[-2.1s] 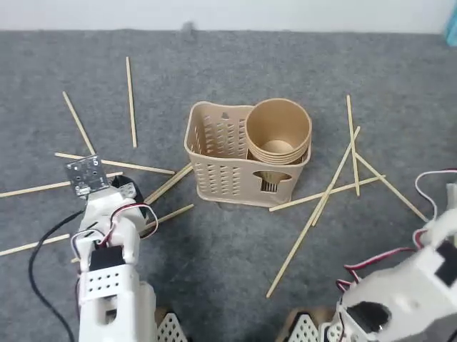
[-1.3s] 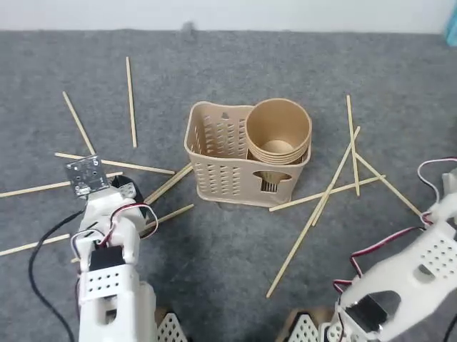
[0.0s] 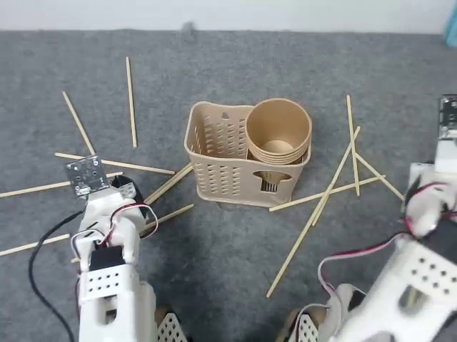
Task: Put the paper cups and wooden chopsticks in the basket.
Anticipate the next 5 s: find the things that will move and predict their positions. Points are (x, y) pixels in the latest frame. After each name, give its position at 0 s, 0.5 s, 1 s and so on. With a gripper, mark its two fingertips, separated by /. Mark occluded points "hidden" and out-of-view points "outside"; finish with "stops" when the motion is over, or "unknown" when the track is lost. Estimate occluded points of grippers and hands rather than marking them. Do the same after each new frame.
wooden chopstick: hidden (418, 132) (378, 89) hidden hidden (231, 91) (213, 118) (226, 132) (242, 135) stops
right gripper: (431, 178)/(438, 179) (428, 77)/(438, 77) (401, 33)/(418, 33) (315, 18)/(329, 18) (230, 3)/(241, 3) (217, 28)/(225, 27) (232, 68)/(247, 60) (315, 79)/(337, 74) (369, 126)/(389, 119) (368, 165)/(385, 155) (364, 171)/(379, 160)

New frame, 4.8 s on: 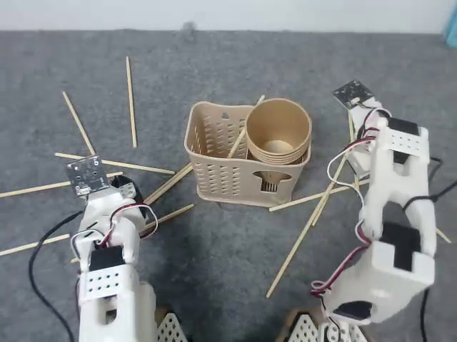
wooden chopstick: (403, 198) (403, 196) hidden hidden hidden hidden (313, 73) (272, 73) hidden (206, 136) (207, 135)
wooden chopstick: (353, 145) (339, 148) (338, 147) (338, 147) (338, 147) (338, 147) hidden hidden (338, 147) hidden (338, 147)
right gripper: (365, 172)/(380, 161) (363, 170)/(377, 160) (370, 166)/(375, 162) (382, 162)/(388, 159) (395, 158)/(401, 156) (408, 97)/(417, 96) (362, 51)/(375, 50) (289, 23)/(301, 22) (230, 56)/(243, 53) (256, 71)/(274, 67) (327, 77)/(346, 77)

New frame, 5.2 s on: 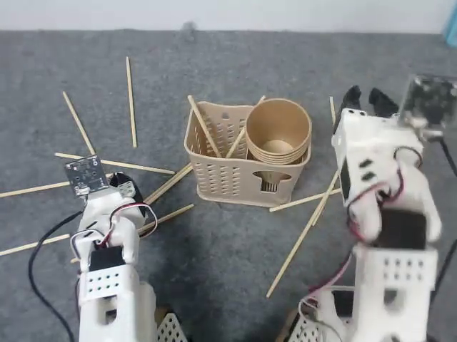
wooden chopstick: (338, 147) (338, 147) (338, 147) hidden (342, 142) (367, 127) (393, 133) (383, 142) (323, 114) (263, 86) (224, 71)
right gripper: (356, 86)/(374, 89) (347, 104)/(365, 106) (338, 113)/(354, 113) (330, 118)/(343, 118) (341, 112)/(346, 113) (371, 95)/(376, 96) (403, 91)/(409, 92) (401, 84)/(408, 86) (332, 62)/(341, 62) (264, 40)/(273, 38) (220, 24)/(228, 22)

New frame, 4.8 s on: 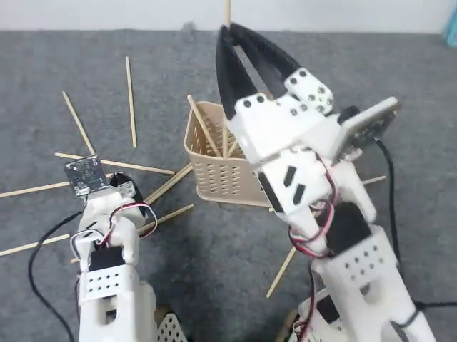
wooden chopstick: (226, 70) (221, 73) (206, 128) stops
wooden chopstick: hidden (336, 176) (336, 176) (336, 176) (336, 176) (336, 176) (336, 176) (334, 176) (346, 169) (375, 151) (380, 143)
wooden chopstick: (328, 193) (328, 193) (328, 193) (328, 193) (328, 193) (328, 193) (328, 193) (325, 194) (329, 205) (333, 212) (333, 212)
wooden chopstick: (300, 240) (300, 240) (300, 240) (300, 240) (300, 240) (300, 240) (300, 240) (300, 240) (308, 247) (314, 252) (314, 252)
right gripper: (224, 26)/(233, 24) (214, 20)/(221, 18) (217, 61)/(232, 54) (298, 68)/(316, 64) (362, 112)/(379, 121) (353, 133)/(368, 142) (349, 137)/(363, 144) (353, 138)/(361, 143) (378, 127)/(383, 130) (418, 109)/(423, 113) (438, 104)/(447, 110)

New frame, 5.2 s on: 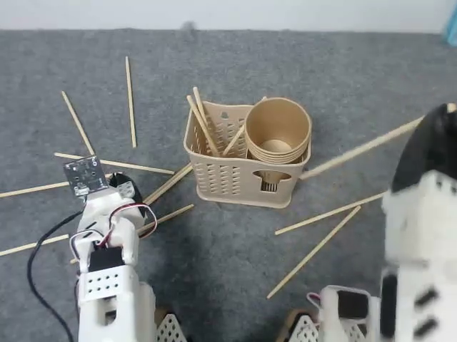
wooden chopstick: (375, 143) (297, 76) (246, 89) hidden hidden hidden (231, 141) stops
right gripper: (441, 105)/(451, 112) (370, 48)/(386, 46) (281, 35)/(290, 36) (223, 89)/(233, 87) (262, 129)/(273, 130) (324, 161)/(335, 169) (375, 188)/(385, 201) (375, 194)/(384, 206) (375, 194)/(384, 206) (378, 191)/(386, 203) (383, 188)/(389, 199)

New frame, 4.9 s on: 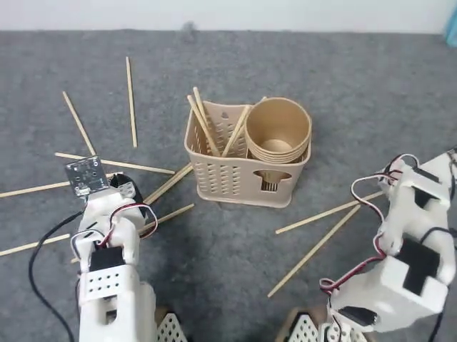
wooden chopstick: (333, 211) (332, 211) (328, 231) (328, 231) (328, 231) (328, 231) (327, 231) (330, 235) (366, 218) (350, 177) (313, 141)
right gripper: (382, 187)/(389, 199) (387, 192)/(391, 198) (396, 196)/(400, 202) (393, 195)/(400, 207) (381, 197)/(389, 209) (377, 197)/(386, 209) (374, 202)/(382, 212) (376, 205)/(381, 211) (421, 185)/(425, 190) (407, 147)/(414, 150) (371, 112)/(382, 112)

